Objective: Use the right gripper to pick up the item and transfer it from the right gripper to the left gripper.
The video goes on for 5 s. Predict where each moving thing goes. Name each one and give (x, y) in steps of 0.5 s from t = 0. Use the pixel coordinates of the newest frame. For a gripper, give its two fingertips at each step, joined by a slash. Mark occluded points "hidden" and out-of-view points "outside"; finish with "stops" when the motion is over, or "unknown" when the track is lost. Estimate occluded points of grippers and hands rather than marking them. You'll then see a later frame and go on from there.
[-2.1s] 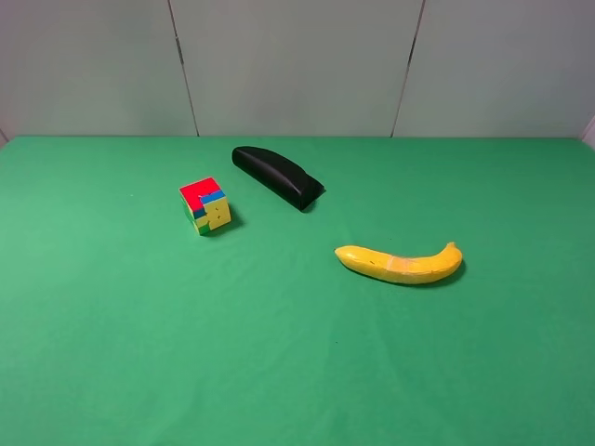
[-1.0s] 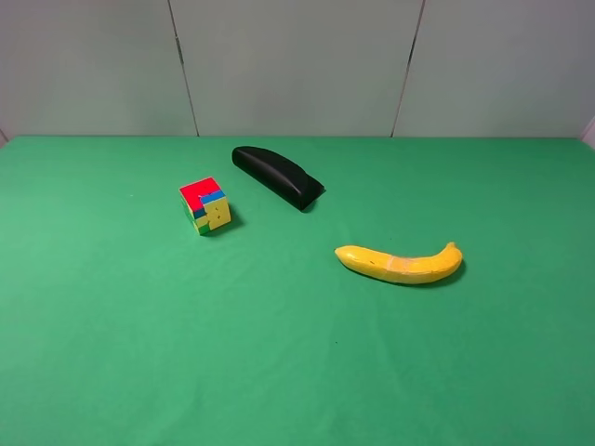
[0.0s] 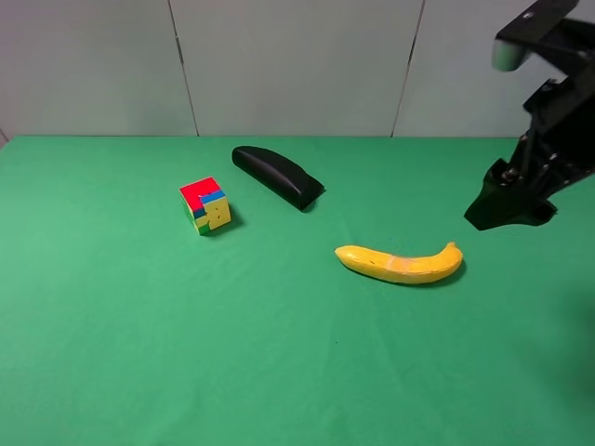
yellow banana: (400, 267) (400, 267) (400, 267) (400, 267) (400, 267) (400, 267) (400, 267) (400, 266) (405, 244) (384, 226) (347, 249)
right gripper: (472, 224)/(496, 188) (427, 274)/(446, 236) (409, 293)/(425, 250) (412, 303)/(422, 253) (434, 306)/(425, 248) (445, 316)/(424, 257) (437, 296)/(425, 260) (431, 288)/(425, 261) (425, 272)/(430, 246) (398, 257)/(410, 231) (367, 282)/(378, 254)

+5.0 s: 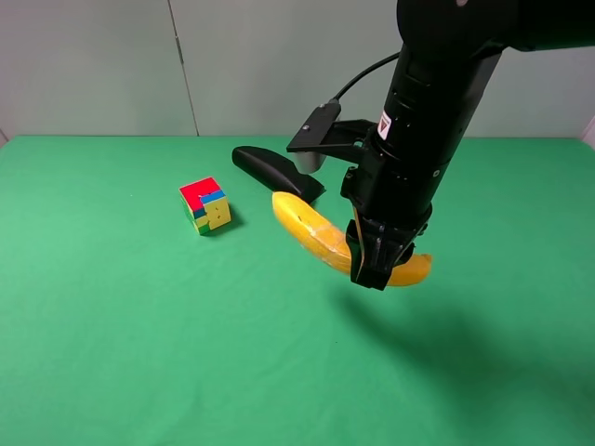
yellow banana: (344, 251) (344, 254) (342, 256) (336, 253) (330, 250) (327, 249) (324, 249) stops
left gripper: outside outside outside outside (96, 152)/(47, 186) (124, 157)/(84, 197) (153, 161)/(121, 208) (216, 167)/(182, 212) (268, 172)/(232, 213) (302, 182)/(264, 223) (307, 197)/(276, 228)
right gripper: (364, 284)/(376, 256) (364, 288)/(376, 258) (365, 290)/(374, 260) (363, 288)/(368, 258) (358, 284)/(362, 256) (355, 285)/(359, 256) (351, 285)/(357, 256) (351, 285)/(356, 256) (350, 285)/(356, 256) (347, 283)/(354, 255) (344, 282)/(351, 254)

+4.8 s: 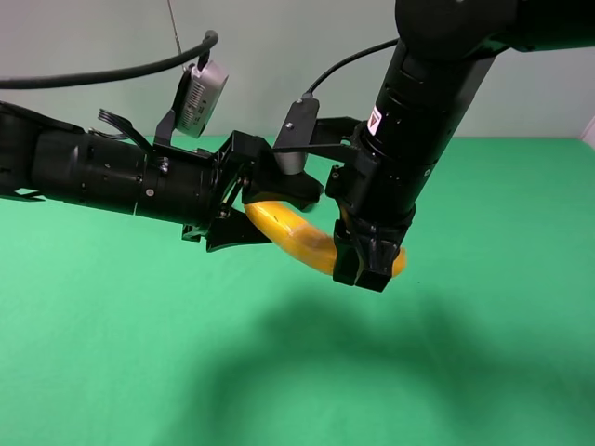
yellow banana: (321, 249) (321, 248) (320, 247) (314, 252) (314, 252) (314, 252) (314, 252) (314, 252) (313, 251) (291, 235) (244, 200)
left gripper: (314, 191)/(274, 233) (300, 203)/(278, 223) (298, 202)/(278, 220) (298, 204)/(279, 221) (297, 204)/(279, 221) (297, 204)/(279, 221) (297, 204)/(279, 221) (297, 204)/(279, 221) (297, 204)/(279, 221) (274, 190)/(255, 207) (221, 158)/(203, 176)
right gripper: (344, 282)/(351, 254) (344, 282)/(351, 254) (344, 282)/(351, 254) (335, 294)/(360, 245) (383, 230)/(412, 187) outside outside outside outside outside outside

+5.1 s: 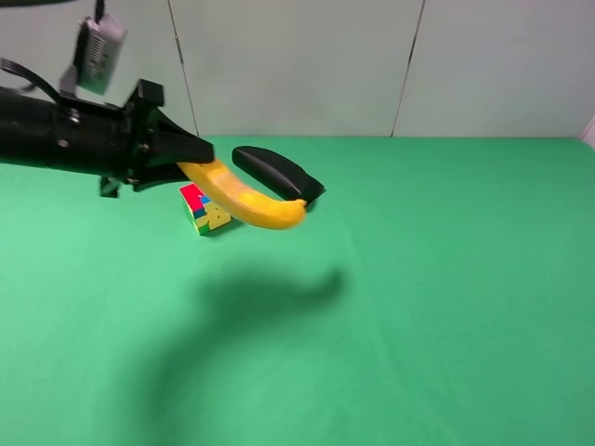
yellow banana: (236, 194) (121, 201) (68, 197) (89, 183) (110, 170) (103, 185) (90, 206) (81, 224) stops
left gripper: (213, 153)/(195, 171) (118, 159)/(92, 166) (72, 158)/(44, 161) (91, 148)/(66, 150) (110, 138)/(88, 139) (122, 136)/(84, 137) (133, 136)/(74, 137) (140, 132)/(65, 133) (121, 115)/(42, 115) (82, 85)/(0, 85) outside

